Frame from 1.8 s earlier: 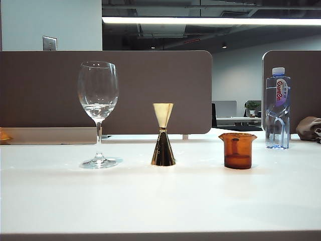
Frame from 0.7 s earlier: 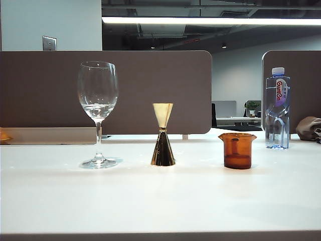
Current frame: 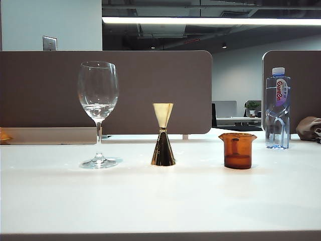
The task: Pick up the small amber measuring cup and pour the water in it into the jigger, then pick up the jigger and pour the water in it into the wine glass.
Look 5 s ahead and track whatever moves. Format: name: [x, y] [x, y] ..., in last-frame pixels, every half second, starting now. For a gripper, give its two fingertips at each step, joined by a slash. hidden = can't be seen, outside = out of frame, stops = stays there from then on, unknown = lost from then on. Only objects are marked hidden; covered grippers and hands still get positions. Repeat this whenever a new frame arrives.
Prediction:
robot's right gripper: outside outside outside outside outside outside outside outside/[278, 1] [275, 39]/[277, 42] [316, 67]/outside [292, 88]/[304, 91]

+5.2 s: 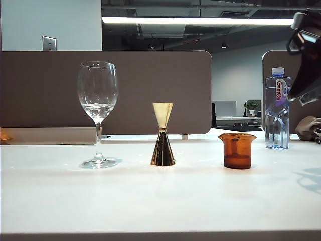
small amber measuring cup: [238, 151] [238, 151] [238, 151] [236, 151] [231, 150] [232, 149] [237, 138] [222, 100] [204, 76] [188, 72] [189, 77]
robot's right gripper: [288, 95]/[302, 99] [258, 126]/[276, 128] [246, 148]/[278, 151] [225, 151]/[255, 154] [211, 158]/[240, 160] [211, 153]/[234, 154] [215, 150]/[234, 151] [210, 103]/[228, 103] [194, 78]/[210, 74] [177, 86]/[189, 76] [183, 94]/[190, 80]

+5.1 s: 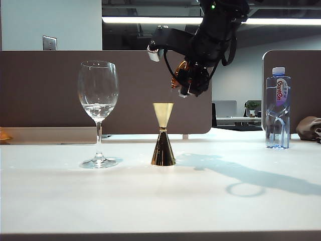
small amber measuring cup: [190, 78] [186, 74] [184, 71] [181, 66] [177, 64] [189, 68] [225, 80] [232, 111] [238, 137] [241, 147] [241, 149]
robot's right gripper: [182, 94]/[186, 79] [179, 90]/[181, 74] [177, 84]/[177, 66] [175, 83]/[171, 65] [173, 80]/[166, 61] [171, 79]/[171, 61] [213, 85]/[231, 83] [207, 117]/[224, 118] [218, 143]/[236, 144] [220, 151]/[237, 152] [221, 151]/[238, 152]

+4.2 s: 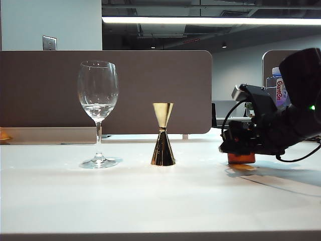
small amber measuring cup: [241, 147] [241, 148] [241, 149] [243, 150] [245, 149] stops
robot's right gripper: [222, 150]/[239, 151] [220, 151]/[237, 152] [222, 158]/[243, 158] [224, 150]/[257, 150] [229, 135]/[264, 135] [223, 123]/[258, 123] [173, 121]/[207, 123] [148, 121]/[181, 125] [147, 128]/[172, 131] [148, 134]/[169, 136] [151, 134]/[166, 135]

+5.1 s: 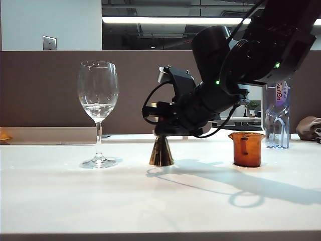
gold jigger: [161, 135] [160, 134] [158, 134] [157, 134] [157, 134] [156, 134] [156, 134] [158, 108] [156, 77] [146, 59] [137, 55]
robot's right gripper: [153, 134]/[163, 135] [154, 133]/[162, 133] [149, 127]/[163, 128] [144, 131]/[158, 132] [146, 133]/[157, 134] [147, 131]/[155, 132] [149, 132]/[154, 132] [150, 106]/[155, 106] [148, 77]/[153, 77] [138, 56]/[143, 56] [129, 51]/[134, 51]

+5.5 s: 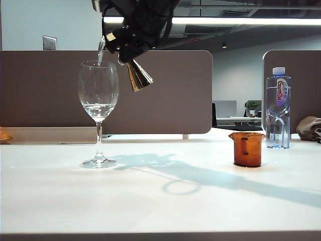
gold jigger: [128, 60] [133, 58] [138, 59] [140, 49] [136, 33] [132, 22] [155, 54] [171, 83] [172, 112] [173, 129] [172, 134]
robot's right gripper: [123, 62]/[127, 60] [125, 60]/[128, 57] [131, 66]/[133, 62] [134, 56]/[135, 51] [131, 38]/[131, 33] [120, 29]/[119, 24] [156, 40]/[159, 36] [166, 81]/[171, 81] [163, 114]/[168, 114] [165, 127]/[171, 127] [163, 133]/[179, 133]

